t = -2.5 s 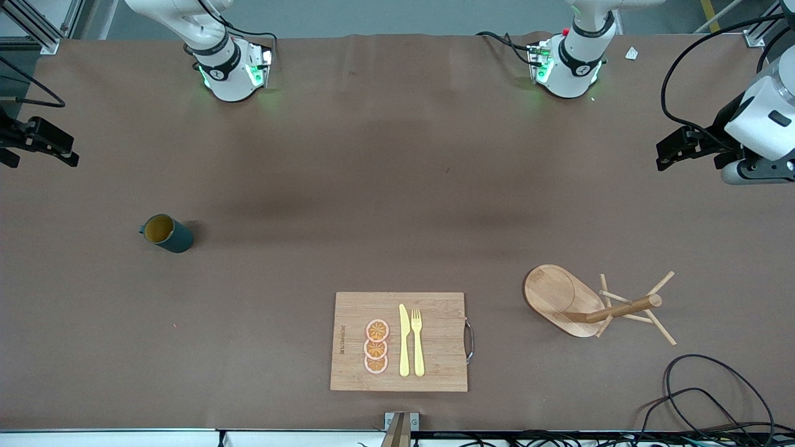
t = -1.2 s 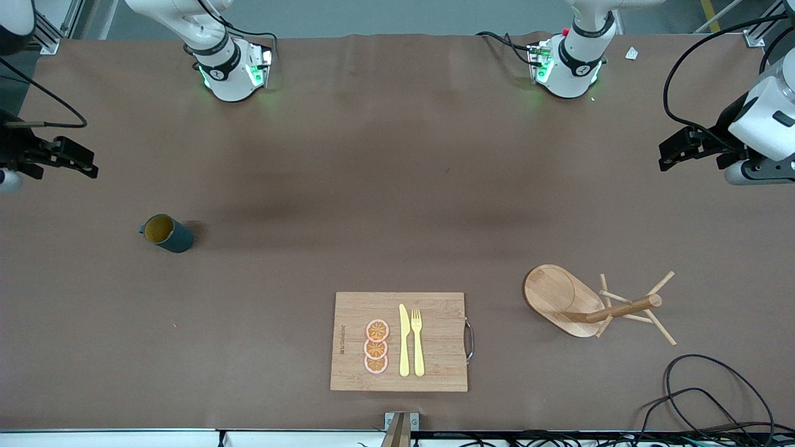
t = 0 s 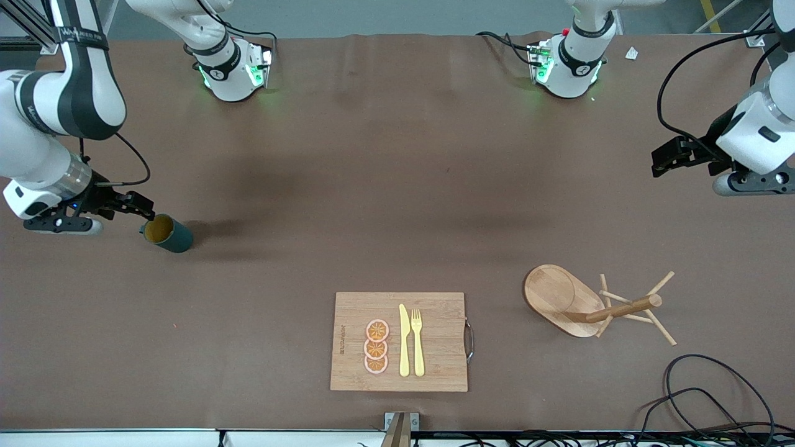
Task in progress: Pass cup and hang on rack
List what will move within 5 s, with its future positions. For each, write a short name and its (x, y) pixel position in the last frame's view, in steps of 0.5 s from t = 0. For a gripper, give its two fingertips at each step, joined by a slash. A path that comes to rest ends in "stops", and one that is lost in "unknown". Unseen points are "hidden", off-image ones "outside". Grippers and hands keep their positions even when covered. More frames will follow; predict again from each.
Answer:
dark teal mug with yellow inside: (168, 233) (168, 233) (168, 233) (169, 233) (170, 233) (172, 232) (173, 231) (183, 228) (261, 211) (357, 200) (379, 200)
robot's right gripper: (113, 216)/(150, 217) (134, 222)/(169, 223) (146, 226)/(179, 228) (158, 230)/(190, 233) (166, 236)/(191, 239) (175, 238)/(184, 239) (178, 239)/(180, 239) (185, 230)/(186, 230) (268, 216)/(270, 217) (365, 204)/(366, 205) (409, 196)/(410, 198)

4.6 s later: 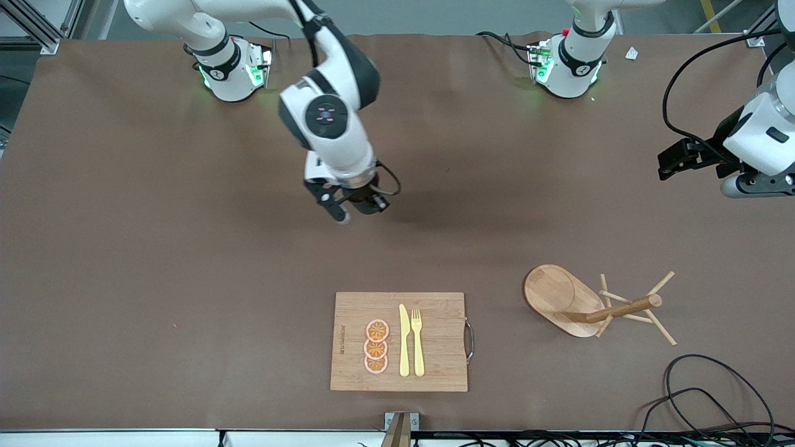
dark teal mug with yellow inside: (366, 199) (381, 200) (395, 202) stops
robot's left gripper: (662, 176)/(715, 174) (662, 176)/(716, 174) (660, 177)/(714, 175) (661, 180)/(714, 177) (660, 180)/(713, 178) (657, 181)/(709, 179) (602, 176)/(653, 174) (526, 173)/(573, 165) (435, 170)/(475, 157) (393, 163)/(425, 148) (390, 156)/(420, 143)
robot's right gripper: (373, 202)/(374, 204) (409, 198)/(410, 199) (408, 211)/(409, 212) (403, 212)/(404, 214) (397, 216)/(398, 220) (395, 208)/(400, 228) (391, 202)/(400, 233) (315, 176)/(344, 205) (192, 184)/(241, 198) (59, 186)/(116, 196) (34, 176)/(91, 188)

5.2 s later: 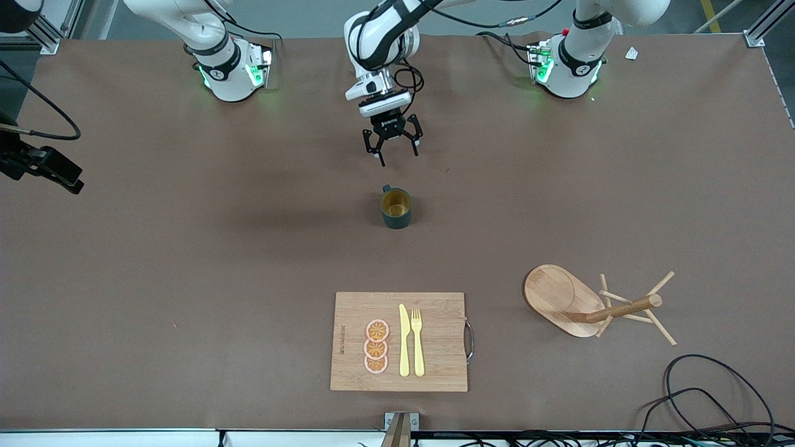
dark teal mug with yellow inside: (396, 207) (396, 207) (396, 207) (396, 217) (394, 221) (391, 215) (390, 210) (429, 237) (476, 258) (492, 264) (510, 275)
robot's left gripper: (385, 166)/(415, 156) (378, 183)/(408, 178) (381, 198)/(409, 192) (386, 205)/(402, 202) (390, 206)/(397, 205) (384, 204)/(391, 202) (378, 196)/(386, 193) (414, 222)/(422, 218) (469, 239)/(478, 235) (490, 258)/(497, 252) (513, 270)/(517, 262)
robot's right gripper: (23, 176)/(77, 189) (40, 180)/(91, 189) (45, 186)/(95, 194) (50, 190)/(99, 199) (51, 191)/(99, 200) (52, 192)/(101, 199) (48, 190)/(97, 196) (45, 182)/(92, 189) (16, 179)/(62, 189) (15, 179)/(61, 189) (27, 174)/(74, 181)

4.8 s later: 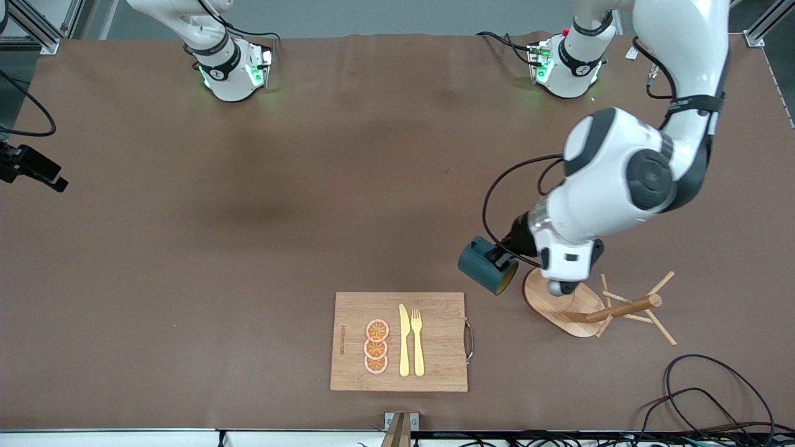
dark teal mug with yellow inside: (488, 264) (532, 286) (557, 291) (572, 294) (582, 295) (593, 296) (600, 297) (605, 299) (609, 300) (604, 298) (602, 299)
robot's left gripper: (487, 257)/(493, 251) (541, 281)/(544, 272) (587, 294)/(586, 284) (585, 288)/(584, 278) (602, 293)/(601, 283) (609, 295)/(608, 285) (616, 296)/(615, 286) (622, 298)/(620, 288) (628, 299)/(625, 288) (633, 311)/(625, 276) (641, 285)/(643, 246)
robot's right gripper: (16, 179)/(63, 188) (41, 168)/(88, 173) (55, 167)/(102, 171) stops

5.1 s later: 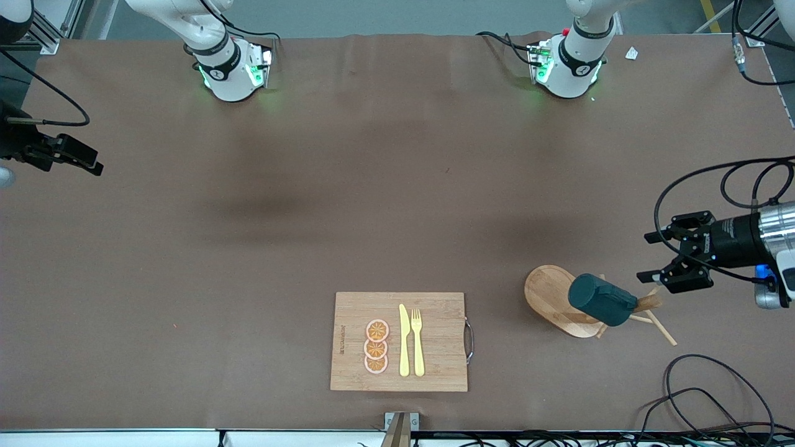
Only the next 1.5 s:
robot's left gripper: (640, 276)/(647, 240) (640, 236)/(676, 215) (670, 193)/(722, 187) (674, 155)/(729, 151)

